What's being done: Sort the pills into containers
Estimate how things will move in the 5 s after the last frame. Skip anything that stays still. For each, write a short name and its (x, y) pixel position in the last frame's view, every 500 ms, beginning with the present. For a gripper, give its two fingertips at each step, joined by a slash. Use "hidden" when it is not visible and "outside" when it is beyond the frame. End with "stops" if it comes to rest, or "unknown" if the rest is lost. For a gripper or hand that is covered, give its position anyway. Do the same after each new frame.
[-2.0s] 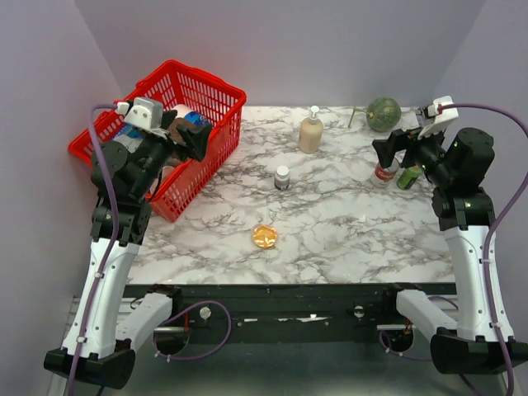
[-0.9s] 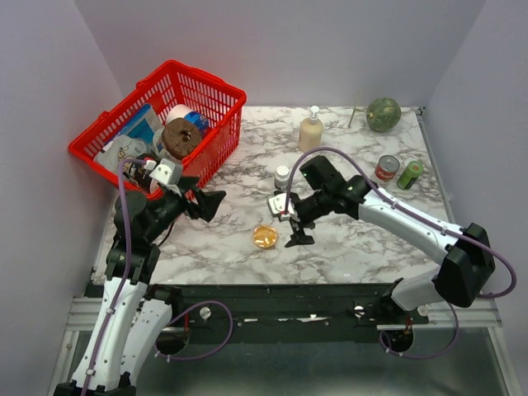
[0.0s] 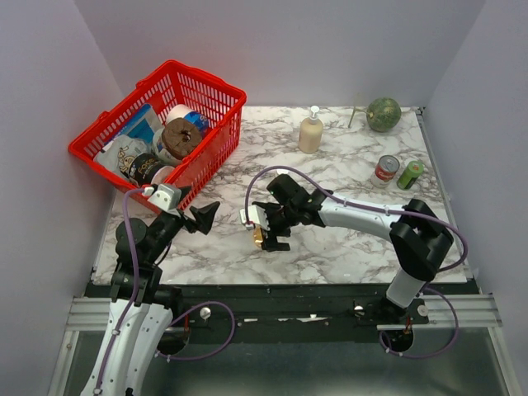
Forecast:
round orange pill case with clear lid: (265, 237) (265, 237) (265, 237) (264, 237) (280, 211) (278, 204) (273, 182) (279, 177) (279, 180) stops
robot's left gripper: (192, 186)/(218, 200) (191, 185)/(217, 199) (191, 185)/(217, 199) (192, 186)/(218, 200) (220, 187)/(235, 194) (249, 187)/(250, 183) (254, 180)/(255, 174) (250, 186)/(266, 214) (269, 181)/(285, 210) (272, 175)/(293, 202) (275, 173)/(296, 199)
robot's right gripper: (267, 250)/(261, 223) (268, 249)/(262, 222) (267, 247)/(261, 221) (265, 248)/(260, 226) (279, 227)/(278, 203) (281, 219)/(278, 197) (277, 194)/(275, 177) (282, 187)/(279, 176) (282, 189)/(279, 180) stops

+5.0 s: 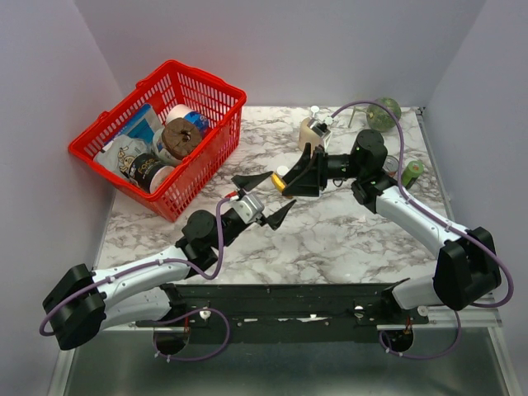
round orange pill case with clear lid: (280, 184) (281, 184) (281, 191) (281, 193) (281, 196) (280, 195) (279, 195) stops
robot's left gripper: (275, 173)/(296, 199) (277, 175)/(295, 197) (277, 180)/(293, 202) (276, 183)/(292, 206) (276, 185)/(291, 208) (276, 184)/(289, 209) (274, 183)/(289, 208) stops
robot's right gripper: (283, 191)/(279, 182) (283, 191)/(280, 182) (283, 195)/(281, 183) (282, 192)/(281, 180) (281, 188)/(284, 179) (278, 192)/(278, 185) (278, 193)/(277, 188) (278, 192)/(277, 188) (279, 193)/(276, 188) (278, 196)/(274, 191) (277, 202)/(272, 195)

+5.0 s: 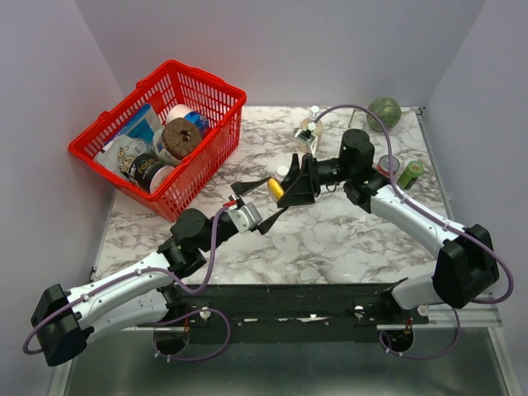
robot's left gripper: (273, 180)/(288, 205) (273, 181)/(289, 206) (273, 182)/(288, 207) (272, 182)/(288, 207) (269, 185)/(285, 209) (268, 185)/(284, 210) (264, 184)/(280, 209) (261, 184)/(277, 208) (261, 183)/(277, 207) (265, 179)/(281, 203) (258, 180)/(279, 207)
robot's right gripper: (277, 203)/(272, 197) (279, 203)/(269, 190) (276, 200)/(269, 191) (277, 203)/(269, 192) (276, 204)/(268, 194) (276, 205)/(268, 195) (281, 196)/(273, 185) (281, 189)/(279, 179) (281, 184)/(283, 178) (283, 179)/(284, 179) (284, 176)/(284, 175)

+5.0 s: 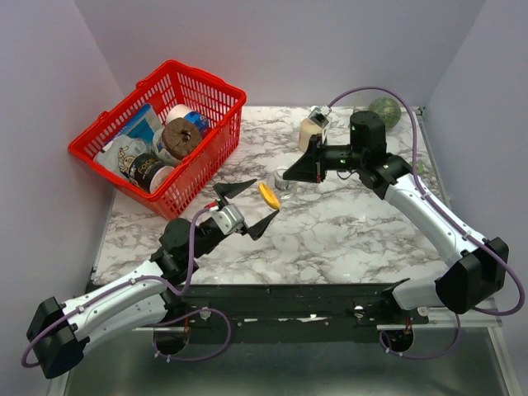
round orange pill case with clear lid: (274, 193) (286, 202) (298, 211) (310, 220) (310, 221) (309, 222) stops
robot's left gripper: (258, 180)/(279, 208) (238, 185)/(262, 208) (252, 194)/(271, 204) (289, 219)/(293, 221) (302, 224)/(304, 224) (301, 228)/(304, 228) (298, 229)/(301, 229) (291, 227)/(295, 228) (256, 198)/(277, 204) (243, 194)/(266, 201) (226, 183)/(252, 194)
robot's right gripper: (284, 175)/(284, 175) (293, 172)/(293, 172) (317, 195)/(317, 195) (315, 202)/(315, 201) (313, 204)/(313, 203) (312, 205)/(312, 204) (312, 206)/(312, 204) (310, 208)/(313, 203) (306, 216)/(316, 191) (318, 202)/(330, 180) (315, 178)/(328, 156)

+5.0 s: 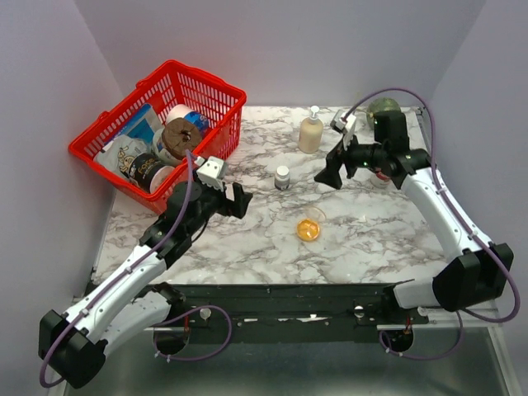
small white pill bottle: (282, 177) (282, 177) (282, 177) (282, 177) (282, 177) (281, 179) (274, 190) (268, 201) (263, 198) (262, 198) (266, 207)
robot's left gripper: (226, 183)/(252, 194) (212, 183)/(239, 196) (209, 184)/(235, 197) (208, 183)/(235, 196) (206, 183)/(233, 195) (204, 182)/(231, 194) (224, 187)/(245, 205) (255, 195)/(270, 222) (254, 186)/(271, 209) (260, 195)/(269, 208) (272, 211)/(277, 227)
robot's right gripper: (315, 178)/(328, 156) (293, 168)/(304, 145) (277, 175)/(288, 153) (277, 179)/(288, 158) (278, 180)/(289, 162) (280, 175)/(283, 170) (280, 180)/(283, 172) (275, 196)/(276, 189) (271, 193)/(272, 186) (270, 194)/(271, 188) (281, 211)/(278, 200)

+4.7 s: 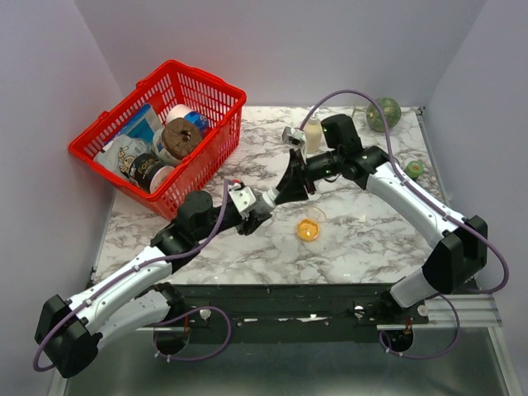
small white pill bottle: (265, 203) (267, 210) (265, 210) (261, 206) (268, 218) (265, 213) (261, 209) (264, 212) (271, 218) (265, 215) (263, 214)
robot's left gripper: (265, 200)/(273, 215) (271, 214)/(276, 231) (262, 201)/(270, 216) (262, 200)/(270, 215) (268, 218)/(273, 235) (264, 211)/(271, 227) (262, 204)/(270, 219) (263, 208)/(270, 224) (269, 215)/(274, 231) (265, 210)/(272, 226) (264, 209)/(271, 224)
robot's right gripper: (275, 200)/(274, 192) (282, 219)/(274, 190) (270, 200)/(275, 187) (267, 197)/(269, 194) (276, 222)/(270, 211) (273, 213)/(273, 190) (269, 206)/(276, 200) (272, 213)/(272, 203) (281, 237)/(267, 207) (272, 212)/(275, 192) (266, 214)/(270, 201)

